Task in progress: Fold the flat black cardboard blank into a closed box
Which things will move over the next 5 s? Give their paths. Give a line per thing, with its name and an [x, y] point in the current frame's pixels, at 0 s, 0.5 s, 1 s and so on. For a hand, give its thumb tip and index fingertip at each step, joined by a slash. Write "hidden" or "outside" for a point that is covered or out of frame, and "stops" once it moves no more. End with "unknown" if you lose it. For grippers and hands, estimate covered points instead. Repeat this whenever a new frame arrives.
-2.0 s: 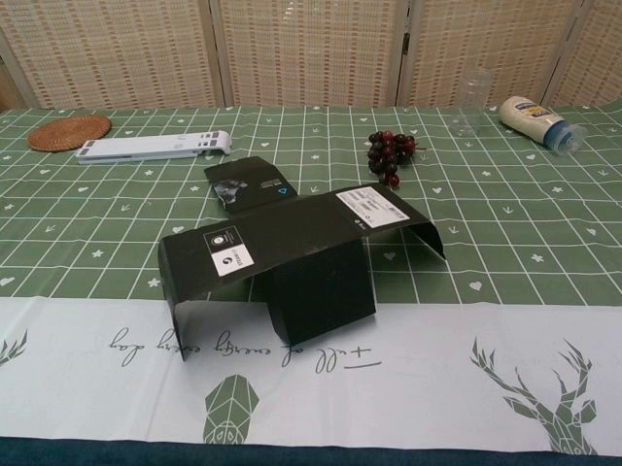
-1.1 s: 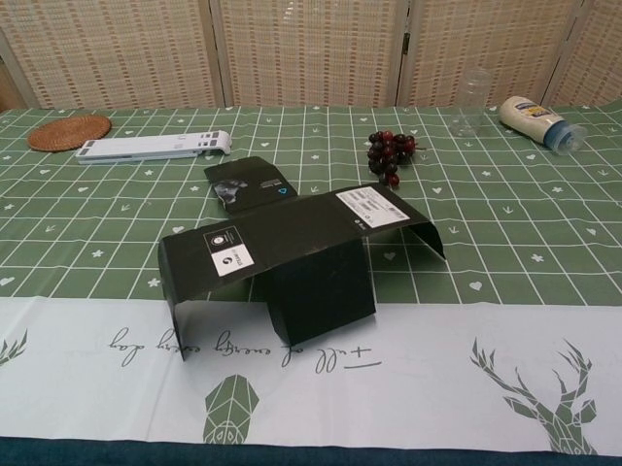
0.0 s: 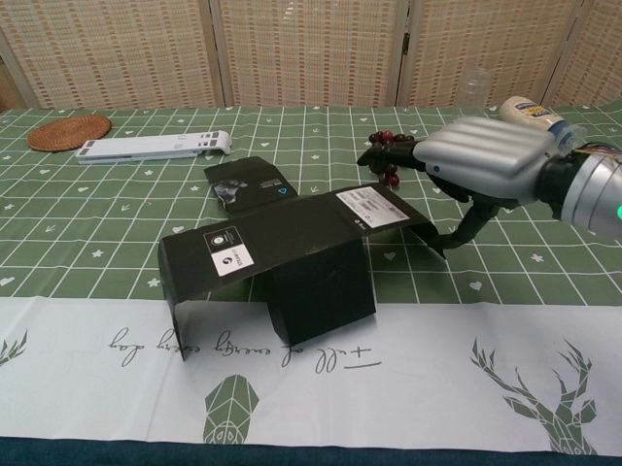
black cardboard box blank: [296, 248] [296, 248] [299, 207] [345, 155] [465, 115] [471, 199] [418, 252] [496, 194] [505, 223] [476, 214] [389, 209]
right robot hand: [428, 243]/[358, 162] [367, 238]/[311, 183] [353, 138]/[308, 125] [387, 53]/[346, 51] [494, 8]/[451, 21] [507, 84]/[470, 103] [442, 179]/[427, 180] [515, 83]/[491, 84] [528, 115]/[503, 118] [418, 160]/[391, 166] [399, 163]/[257, 106]

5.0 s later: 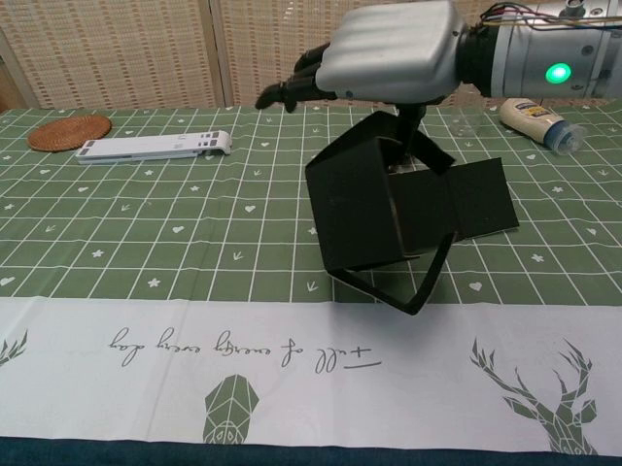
black cardboard box blank: [389, 209] [322, 237] [309, 243] [309, 243] [305, 240] [282, 225] [277, 248] [285, 255] stops
right robot hand: [399, 163]/[257, 106] [380, 138]/[271, 59] [427, 167]/[347, 99] [433, 219]/[383, 177] [393, 249]/[373, 232] [342, 252]/[341, 242] [351, 258]/[350, 249] [389, 260]/[303, 177] [415, 245]/[335, 176] [417, 249]/[341, 191] [418, 256]/[344, 201]

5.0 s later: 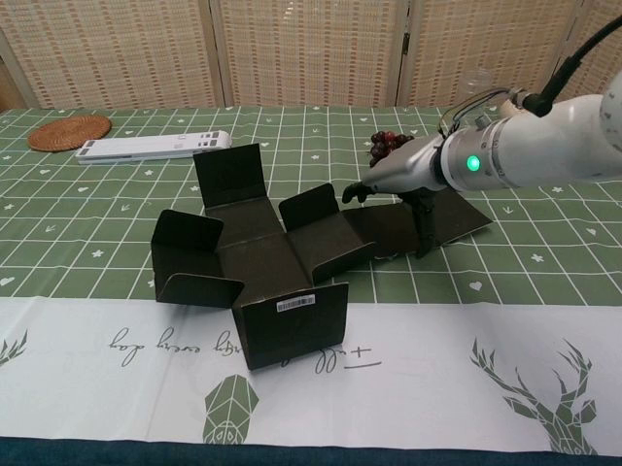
black cardboard box blank: [285, 255] [285, 255] [284, 256] [283, 254] [285, 248] [289, 244] [286, 245] [280, 248] [278, 253] [275, 259] [271, 268]
right robot hand: [418, 256]/[344, 201] [417, 259]/[343, 207] [416, 261]/[341, 210] [411, 256]/[341, 207] [409, 249]/[345, 198] [412, 245]/[349, 192] [408, 247]/[345, 192] [397, 248]/[333, 190] [385, 244]/[316, 190] [373, 234]/[294, 188] [364, 237]/[281, 196]
left robot hand: outside outside outside outside outside [25, 243]/[56, 150] [90, 255]/[135, 158] [144, 258]/[175, 157] [171, 256]/[191, 150] [187, 266]/[195, 161] [197, 272]/[206, 175]

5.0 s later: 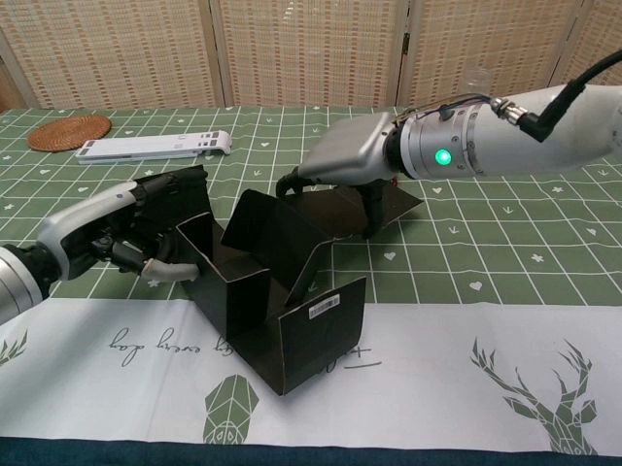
black cardboard box blank: [271, 268] [263, 272] [254, 275] [241, 275] [235, 274] [239, 275] [238, 277] [228, 253] [207, 215] [178, 167] [174, 131]
right robot hand: [364, 237]/[281, 196] [355, 231]/[266, 198] [343, 226]/[246, 200] [328, 215]/[226, 196] [297, 208]/[256, 203] [289, 204]/[258, 205] [288, 214]/[243, 213] [290, 196]/[215, 176] [320, 154]/[237, 104] [385, 106]/[315, 23] [405, 174]/[339, 50]
left robot hand: [197, 272]/[206, 175] [197, 279]/[208, 188] [196, 286]/[211, 201] [196, 293]/[209, 209] [196, 300]/[203, 216] [195, 311]/[201, 228] [199, 308]/[197, 232] [191, 286]/[187, 215] [170, 250]/[167, 185] [139, 196]/[136, 138] [134, 151]/[133, 107]

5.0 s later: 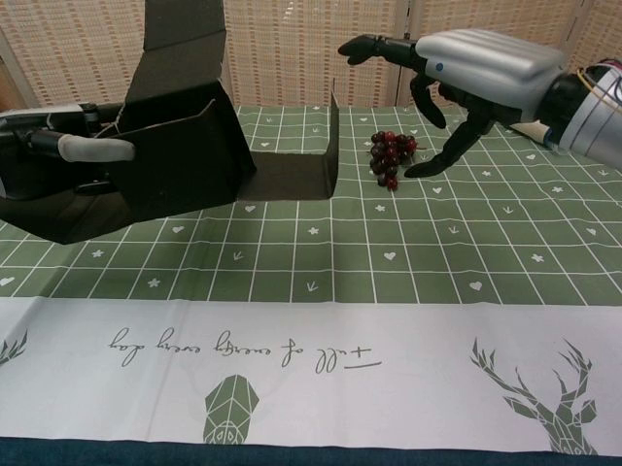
black cardboard box blank: [174, 131] [172, 118] [173, 149] [175, 185] [183, 229] [189, 254] [196, 262] [201, 266] stops
right robot hand: [405, 174]/[339, 50] [356, 185]/[295, 45] [303, 181]/[217, 17] [268, 213]/[176, 74] [259, 263]/[152, 155] [252, 284]/[142, 191] [250, 297]/[162, 242] [249, 304]/[172, 269] [246, 309]/[179, 274] [245, 316]/[185, 281] [243, 318]/[186, 278]
left robot hand: [134, 151]/[133, 107] [123, 123]/[128, 94] [125, 156]/[133, 116] [134, 204]/[145, 148] [149, 269]/[163, 193] [159, 305]/[179, 219] [160, 314]/[183, 223] [158, 317]/[187, 224] [158, 316]/[189, 223] [157, 313]/[189, 222] [156, 307]/[189, 221]

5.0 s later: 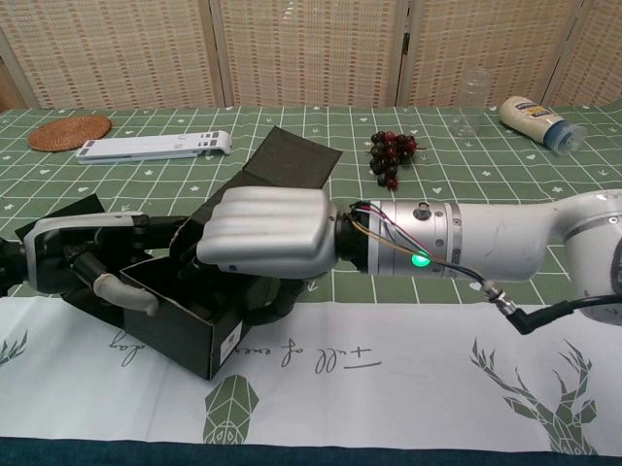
black cardboard box blank: [199, 268] [202, 269] [206, 261] [215, 251] [220, 249] [220, 249] [220, 249] [216, 241] [243, 184] [255, 140] [236, 167]
right robot hand: [243, 318]/[186, 278] [247, 321]/[190, 279] [260, 299]/[174, 249] [297, 264]/[198, 203] [354, 256]/[265, 164] [379, 293]/[344, 192] [294, 321]/[296, 226] [262, 308]/[288, 215] [273, 245]/[313, 180] [286, 198]/[335, 149] [270, 228]/[318, 172]
left robot hand: [156, 307]/[189, 221] [160, 301]/[199, 219] [167, 297]/[199, 215] [164, 291]/[204, 207] [146, 264]/[191, 176] [127, 220]/[163, 133] [112, 209]/[149, 123] [86, 190]/[118, 105] [45, 149]/[44, 59] [27, 163]/[5, 63] [87, 185]/[97, 72]

